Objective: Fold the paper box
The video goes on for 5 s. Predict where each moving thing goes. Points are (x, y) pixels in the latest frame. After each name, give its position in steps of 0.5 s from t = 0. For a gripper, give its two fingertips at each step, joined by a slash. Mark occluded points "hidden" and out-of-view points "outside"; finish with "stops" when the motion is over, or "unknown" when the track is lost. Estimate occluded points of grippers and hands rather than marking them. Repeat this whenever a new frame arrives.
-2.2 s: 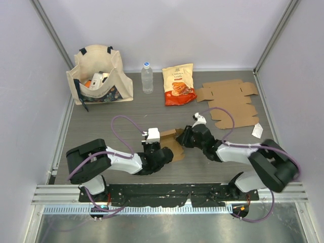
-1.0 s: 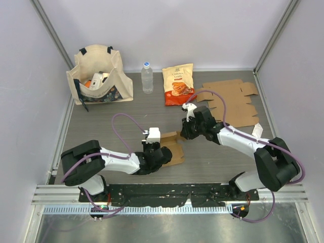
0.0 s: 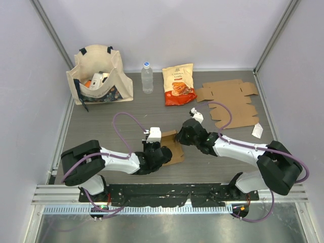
robot's left gripper: (151, 139)/(152, 139) (151, 139)/(152, 139) (151, 139)/(152, 139) (152, 139)/(153, 139) (152, 139)/(153, 139) (151, 139)/(152, 139) (151, 139)/(152, 139) (151, 140)/(152, 139) (151, 140)/(152, 139) (151, 140)/(152, 140) (140, 141)/(155, 142)
robot's right gripper: (177, 137)/(177, 137) (180, 134)/(188, 134) (184, 140)/(191, 138) (175, 140)/(181, 136) (175, 137)/(179, 135) (176, 134)/(176, 134) (174, 135)/(177, 134) (178, 145)/(191, 140) (182, 139)/(195, 138) (176, 153)/(181, 153) (177, 146)/(177, 146)

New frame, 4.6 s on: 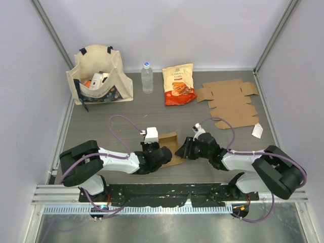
brown paper box: (168, 149) (164, 144) (163, 144) (160, 143) (142, 131) (145, 138) (152, 136) (151, 132) (150, 129) stops
robot's left gripper: (151, 140)/(152, 140) (142, 140)/(157, 143) (166, 153)/(173, 169) (165, 151)/(166, 153) (146, 129)/(147, 129) (146, 131)/(146, 131) (146, 124)/(147, 124) (146, 120)/(146, 120) stops
robot's right gripper: (176, 153)/(180, 154) (178, 145)/(178, 145) (176, 150)/(176, 150) (177, 140)/(184, 148) (202, 118)/(215, 123) (251, 118)/(262, 130) (251, 125)/(261, 134) (255, 127)/(262, 133) (260, 130)/(260, 131) (230, 112)/(234, 115) (255, 127)/(267, 138)

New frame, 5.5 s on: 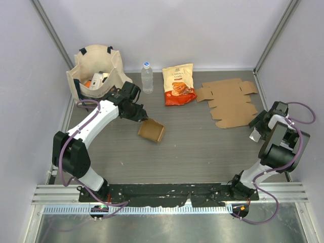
brown paper box: (151, 130) (152, 130) (152, 130) (148, 129) (145, 130) (144, 131) (143, 133) (144, 136) (146, 135) (154, 134) (162, 133)
small white packet: (256, 135) (253, 135) (229, 127) (172, 130) (148, 135) (147, 137) (145, 139) (143, 143) (145, 142) (153, 144) (160, 143)
robot's left gripper: (146, 118)/(146, 118) (146, 118)/(147, 118) (146, 118)/(146, 118) (144, 118)/(144, 118) (141, 123)/(141, 122) (140, 124)/(140, 124) (140, 124)/(140, 124) (139, 126)/(139, 126) (137, 131)/(140, 123) (117, 137)/(130, 124) (135, 126)/(146, 125)
robot's right gripper: (252, 128)/(262, 138) (255, 131)/(259, 134) (243, 119)/(248, 123) (160, 133)/(165, 130) (148, 135)/(152, 131) (144, 131)/(148, 126) (151, 137)/(160, 126) (152, 134)/(161, 125) (150, 124)/(151, 124) (163, 124)/(163, 124) (173, 123)/(173, 123)

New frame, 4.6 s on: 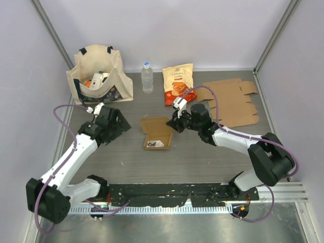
brown paper box: (157, 133) (164, 132) (164, 134) (164, 134) (163, 128) (162, 126) (162, 127) (162, 127) (162, 127) (161, 127) (159, 126)
small white packet: (155, 144) (161, 143) (161, 143) (162, 142) (161, 135) (160, 131) (161, 133) (161, 133) (161, 133) (160, 133) (158, 132)
robot's left gripper: (113, 138)/(128, 127) (138, 124)/(149, 125) (147, 123)/(153, 125) (149, 127)/(153, 129) (149, 125)/(149, 125) (148, 122)/(148, 123) (148, 124)/(149, 124) (148, 124)/(149, 124) (148, 124)/(149, 124) (146, 123)/(149, 125) (144, 123)/(146, 124)
robot's right gripper: (167, 123)/(167, 123) (174, 123)/(174, 123) (174, 125)/(174, 125) (174, 123)/(174, 123) (176, 123)/(179, 120) (177, 117)/(183, 112) (172, 116)/(176, 112) (171, 117)/(172, 115) (170, 116)/(173, 112) (170, 116)/(170, 116) (171, 116)/(171, 115)

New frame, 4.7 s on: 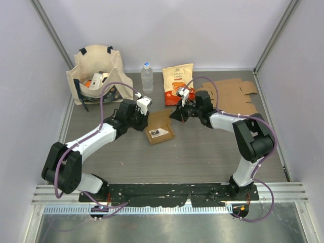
brown paper box: (159, 127) (159, 126) (159, 125) (158, 124) (158, 124) (157, 122) (160, 128) (162, 131) (162, 135) (161, 139) (159, 140)
small white packet: (158, 133) (158, 132) (158, 131) (158, 130) (158, 130) (157, 127) (160, 131) (162, 134) (163, 136) (162, 138) (160, 140)
robot's left gripper: (145, 123)/(148, 124) (145, 122)/(146, 123) (144, 121)/(146, 122) (143, 120)/(144, 120) (144, 119)/(145, 119) (145, 115)/(145, 115) (147, 122)/(147, 122) (148, 126)/(148, 126) (149, 130)/(149, 130) (149, 135)/(149, 135) (146, 137)/(146, 137)
robot's right gripper: (170, 116)/(170, 116) (170, 115)/(170, 115) (170, 115)/(170, 115) (170, 115)/(170, 115) (170, 115)/(170, 115) (170, 115)/(170, 115) (173, 120)/(173, 120) (174, 123)/(174, 123) (174, 128)/(174, 128) (174, 134)/(176, 134) (177, 142)/(189, 141)

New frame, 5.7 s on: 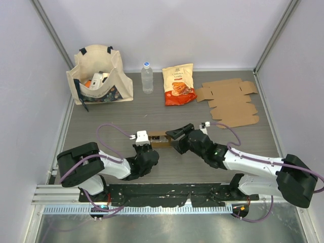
robot's left gripper: (146, 138)/(146, 138) (147, 138)/(148, 138) (144, 143)/(154, 144) (154, 139)/(157, 139) (157, 143)/(159, 143) (156, 142)/(160, 142) (152, 144)/(157, 144) (151, 140)/(157, 140) (134, 142)/(144, 138) (142, 143)/(150, 136) (146, 142)/(153, 135)
robot's right gripper: (167, 133)/(170, 142) (162, 133)/(163, 137) (162, 136)/(163, 138) (163, 139)/(166, 145) (165, 137)/(170, 140) (161, 140)/(162, 141) (162, 143)/(163, 143) (166, 147)/(167, 147) (166, 127)/(173, 128) (169, 134)/(172, 134) (172, 132)/(173, 133)

